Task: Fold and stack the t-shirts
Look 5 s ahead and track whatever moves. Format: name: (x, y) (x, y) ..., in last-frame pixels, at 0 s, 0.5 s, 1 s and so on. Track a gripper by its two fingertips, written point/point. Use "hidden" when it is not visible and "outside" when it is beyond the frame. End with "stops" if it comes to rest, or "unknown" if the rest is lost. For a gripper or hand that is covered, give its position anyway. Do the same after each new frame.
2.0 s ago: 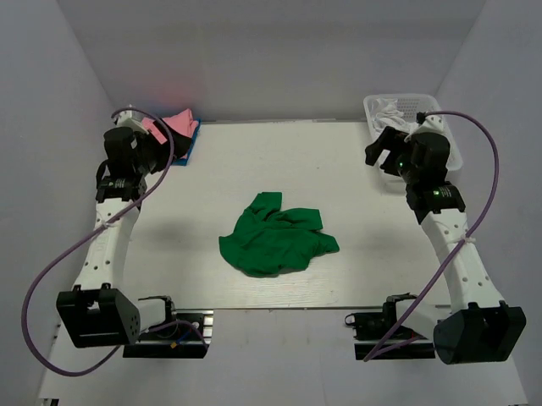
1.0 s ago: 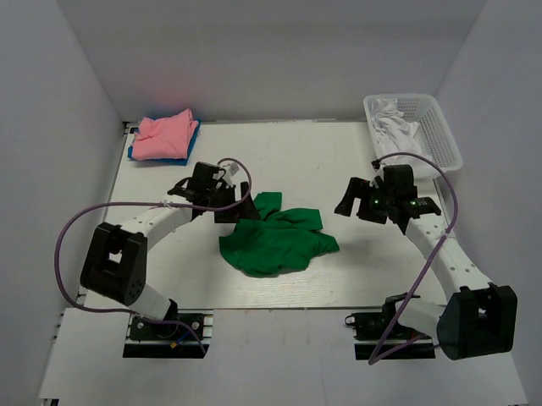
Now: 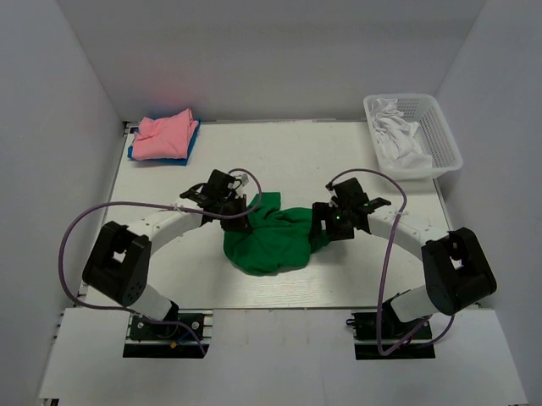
green t-shirt: (273, 238) (271, 234) (272, 223) (241, 167) (271, 165) (286, 162) (283, 173) (278, 204) (279, 217) stops
robot's left gripper: (252, 231)/(252, 231) (253, 222)/(253, 222) (256, 206)/(256, 206) (250, 132)/(250, 132) (266, 104)/(266, 104) (284, 115)/(284, 115) (282, 98)/(282, 98) (285, 135)/(303, 138) (259, 179)/(283, 176) (221, 246)/(246, 241) (241, 244)/(247, 243)
robot's right gripper: (309, 238)/(330, 238) (312, 234)/(312, 234) (326, 208)/(326, 208) (366, 148)/(366, 148) (370, 131)/(370, 131) (365, 138)/(365, 138) (367, 142)/(367, 142) (365, 153)/(365, 153) (338, 175)/(342, 175) (305, 221)/(328, 217) (309, 243)/(310, 242)

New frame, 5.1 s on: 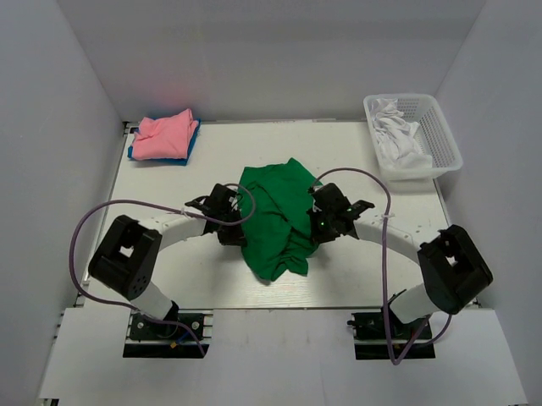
green t-shirt: (279, 217) (286, 182) (292, 165) (305, 150) (312, 201) (291, 204) (289, 196) (288, 190) (288, 190) (290, 189) (295, 183)
robot's left gripper: (246, 244)/(246, 244) (220, 155)/(220, 155) (202, 108)/(202, 108) (183, 92)/(183, 92) (202, 108)/(202, 108) (225, 163)/(225, 163) (218, 145)/(219, 144) (202, 159)/(224, 146) (202, 260)/(225, 248) (230, 253)/(230, 253) (228, 189)/(228, 189)
robot's right gripper: (312, 241)/(312, 241) (356, 168)/(356, 168) (388, 110)/(388, 110) (458, 110)/(458, 110) (421, 103)/(421, 103) (321, 144)/(321, 144) (302, 130)/(310, 129) (303, 135)/(328, 135) (346, 201)/(372, 207) (367, 227)/(393, 237) (368, 236)/(396, 240)

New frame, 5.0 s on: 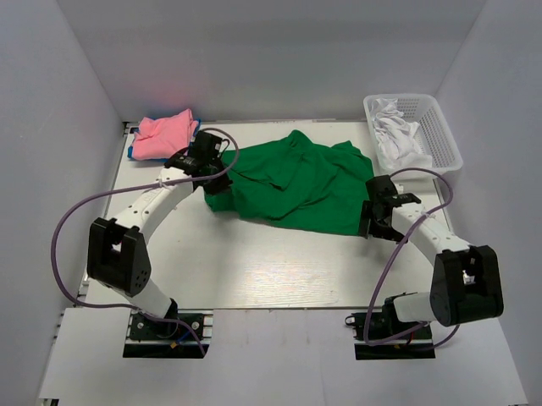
green t-shirt: (295, 183) (296, 173) (296, 176) (297, 179) (297, 180) (294, 175) (273, 150) (265, 180) (262, 219) (257, 235) (272, 225)
robot's left gripper: (229, 190)/(229, 190) (219, 137)/(219, 137) (218, 139)/(218, 139) (215, 155)/(215, 155) (214, 163)/(214, 163) (213, 159)/(213, 159) (172, 102)/(172, 102) (100, 84)/(100, 84) (59, 120)/(59, 120) (75, 131)/(75, 131) (183, 138)/(183, 138)
robot's right gripper: (369, 237)/(396, 241) (358, 235)/(383, 234) (368, 224)/(368, 224) (359, 221)/(362, 222) (348, 231)/(362, 234) (355, 215)/(355, 215) (388, 127)/(388, 127) (435, 94)/(435, 94) (478, 136)/(478, 136) (443, 155)/(443, 155) (370, 169)/(370, 169)

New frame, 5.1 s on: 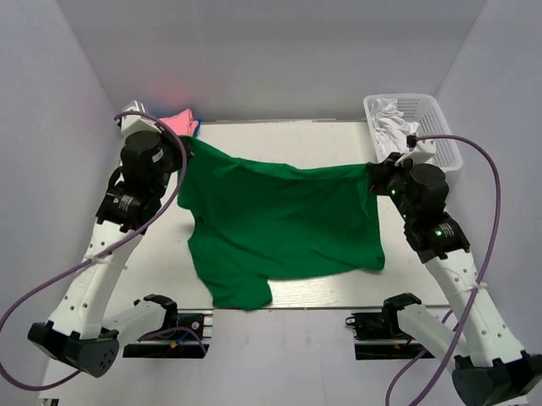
green t-shirt: (275, 222) (276, 209) (278, 204) (279, 204) (279, 204) (279, 204) (278, 204) (273, 206) (268, 209) stops
robot's left gripper: (186, 138)/(186, 138) (199, 131)/(199, 131) (206, 117)/(206, 117) (206, 122)/(227, 110) (213, 142)/(237, 131) (226, 235)/(249, 225) (220, 246)/(244, 236) (205, 247)/(231, 240) (189, 222)/(215, 213) (207, 220)/(231, 212) (201, 222)/(226, 214)
robot's right gripper: (370, 165)/(370, 165) (362, 153)/(362, 153) (361, 130)/(361, 130) (337, 117)/(357, 116) (334, 142)/(358, 142) (350, 215)/(373, 218) (348, 213)/(370, 218) (355, 192)/(377, 198) (346, 230)/(368, 234) (329, 164)/(353, 162) (331, 155)/(353, 149)

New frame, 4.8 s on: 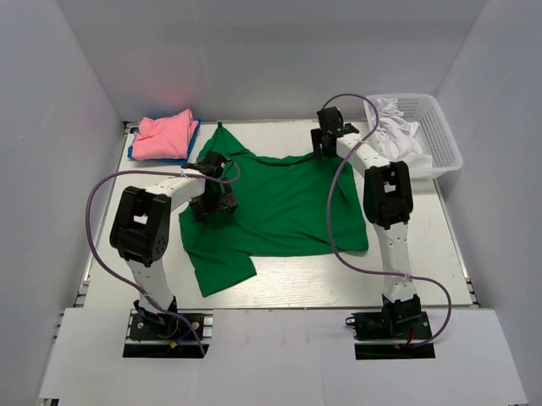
robot's left gripper: (206, 221)/(230, 212) (200, 223)/(224, 214) (196, 224)/(220, 216) (195, 224)/(219, 216) (195, 211)/(221, 203) (198, 222)/(224, 214) (199, 229)/(224, 221) (199, 231)/(224, 223) (197, 235)/(222, 227) stops
robot's right gripper: (324, 156)/(347, 152) (340, 155)/(361, 148) (351, 149)/(373, 141) (321, 153)/(345, 147) (336, 228)/(360, 228) (337, 240)/(360, 241) (332, 237)/(353, 239) (339, 247)/(357, 249) (344, 244)/(344, 244) (359, 222)/(359, 222) (352, 226)/(370, 230)

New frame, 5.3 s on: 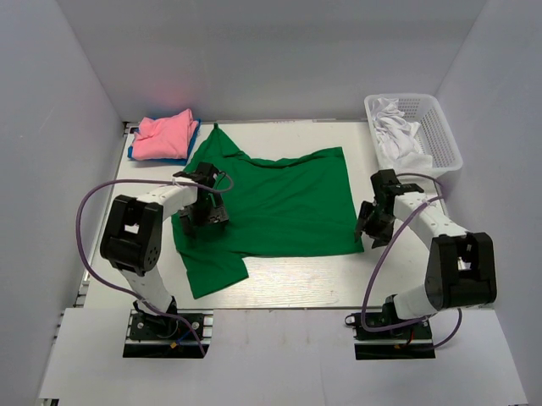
green t-shirt: (262, 210) (262, 211) (264, 213) (266, 215) (266, 215) (265, 211) (264, 206) (264, 206) (265, 206) (268, 201) (274, 191)
robot's left gripper: (195, 236)/(221, 228) (196, 233)/(221, 225) (195, 237)/(221, 228) (209, 178)/(233, 170) (217, 166)/(240, 163) (225, 153)/(247, 149) (227, 151)/(249, 145) (220, 158)/(243, 152) (204, 181)/(229, 175) (210, 178)/(234, 173) (213, 173)/(236, 168)
robot's right gripper: (356, 240)/(372, 246) (350, 252)/(356, 255) (362, 264)/(366, 266) (334, 178)/(358, 185) (312, 162)/(334, 161) (304, 162)/(326, 158) (309, 143)/(331, 143) (299, 139)/(322, 136) (315, 192)/(338, 194) (321, 175)/(343, 179) (323, 165)/(345, 165)

